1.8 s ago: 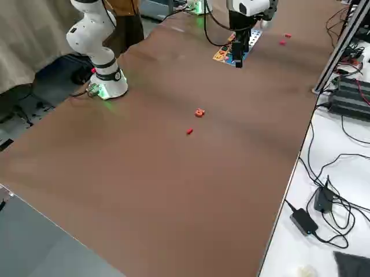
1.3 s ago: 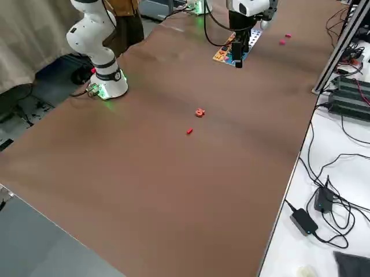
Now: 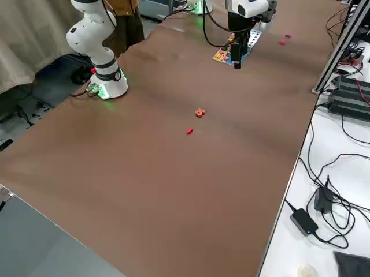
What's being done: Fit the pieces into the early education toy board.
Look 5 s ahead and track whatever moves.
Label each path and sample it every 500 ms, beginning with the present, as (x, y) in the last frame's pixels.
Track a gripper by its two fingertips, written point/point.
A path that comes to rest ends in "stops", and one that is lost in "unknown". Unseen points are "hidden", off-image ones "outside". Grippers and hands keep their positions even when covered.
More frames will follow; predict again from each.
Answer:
blue number puzzle board: (238, 46) (238, 46) (238, 46) (238, 46) (238, 46) (238, 46) (237, 47) (236, 51) (234, 54) (230, 60) (225, 66)
left gripper: (238, 69)/(234, 62) (227, 78)/(225, 72) (211, 87)/(209, 80) (201, 94)/(197, 87) (207, 100)/(204, 95) (209, 106)/(205, 101) (208, 110)/(205, 106) (205, 113)/(201, 109) (201, 116)/(198, 112) stops
right gripper: outside outside outside (262, 17)/(260, 12) (257, 25)/(256, 20) (254, 27)/(254, 23) (252, 30)/(251, 27) (250, 33)/(250, 30) (249, 37)/(248, 33) (245, 41)/(245, 37) (241, 46)/(240, 42)

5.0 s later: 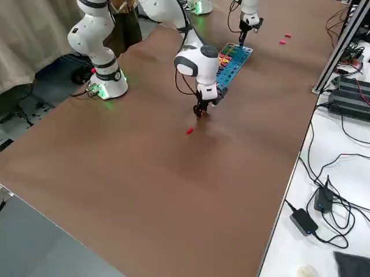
blue number puzzle board: (225, 66) (222, 70) (219, 74) stops
right gripper: (241, 46)/(240, 42) (238, 49)/(236, 45) (234, 52)/(233, 47) (249, 42)/(248, 37) (267, 28)/(267, 24) (286, 14)/(286, 11) (289, 18)/(290, 15) (288, 27)/(288, 24) (285, 34)/(285, 31) (282, 38)/(283, 35) (281, 41)/(281, 38)

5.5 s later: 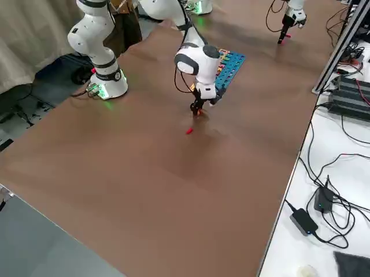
orange-red number piece: (198, 111) (203, 100) (208, 88) (212, 79) (210, 82) (208, 85) stops
small pink piece: (282, 42) (282, 42) (282, 42) (281, 41) (275, 33) (270, 26) (258, 27) (245, 29) (232, 32) hidden hidden
left gripper: (195, 114)/(193, 110) (201, 103)/(198, 98) (206, 91)/(203, 86) (210, 82)/(207, 77) (209, 85)/(206, 80) (207, 88)/(204, 83) stops
right gripper: (279, 44)/(280, 41) (280, 44)/(281, 41) (281, 43)/(281, 41) (280, 42)/(281, 39) (275, 34)/(275, 31) (269, 27)/(269, 24) (257, 28)/(257, 25) (244, 31)/(244, 27) (230, 33)/(230, 30) (225, 38)/(225, 35) (220, 43)/(220, 40)

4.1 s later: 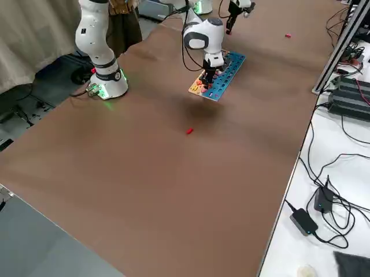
small pink piece: (229, 33) hidden hidden hidden hidden (223, 49) stops
right gripper: (228, 34)/(228, 31) (224, 39)/(224, 36) (220, 44)/(220, 41) (219, 47)/(219, 44) (220, 48)/(220, 45) (221, 50)/(221, 46) (221, 51)/(221, 48) stops

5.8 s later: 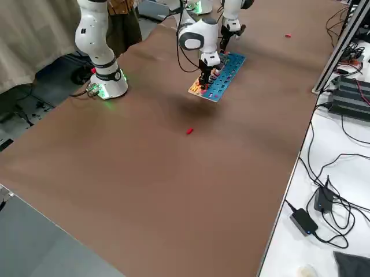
right gripper: (222, 53)/(222, 50) (223, 53)/(222, 49) (223, 53)/(223, 49) (225, 52)/(224, 48) (230, 48)/(229, 43) (243, 40)/(242, 35) (262, 32)/(262, 27) (275, 31)/(275, 27) (287, 30)/(288, 26) (291, 32)/(292, 28) (289, 35)/(290, 32)

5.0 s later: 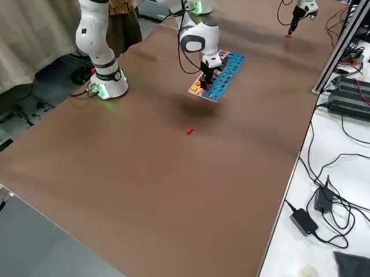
small red bar piece: (288, 36) (288, 36) (288, 36) (288, 36) (288, 36) (288, 36) (286, 35) (284, 35) (270, 37) (247, 41) (233, 43)
left gripper: (205, 90)/(202, 86) (205, 89)/(202, 84) (204, 88)/(201, 83) (202, 94)/(199, 88) (198, 104)/(195, 99) (194, 115)/(190, 109) (191, 123)/(187, 117) (189, 129)/(184, 124) (188, 133)/(182, 128) stops
right gripper: (289, 35)/(290, 32) (289, 36)/(289, 32) (288, 36)/(289, 33) (288, 36)/(288, 34) (287, 37)/(288, 34) (287, 37)/(287, 34) (285, 36)/(286, 33) (282, 36)/(284, 33) (268, 38)/(269, 35) (245, 42)/(245, 39) (231, 44)/(231, 41)

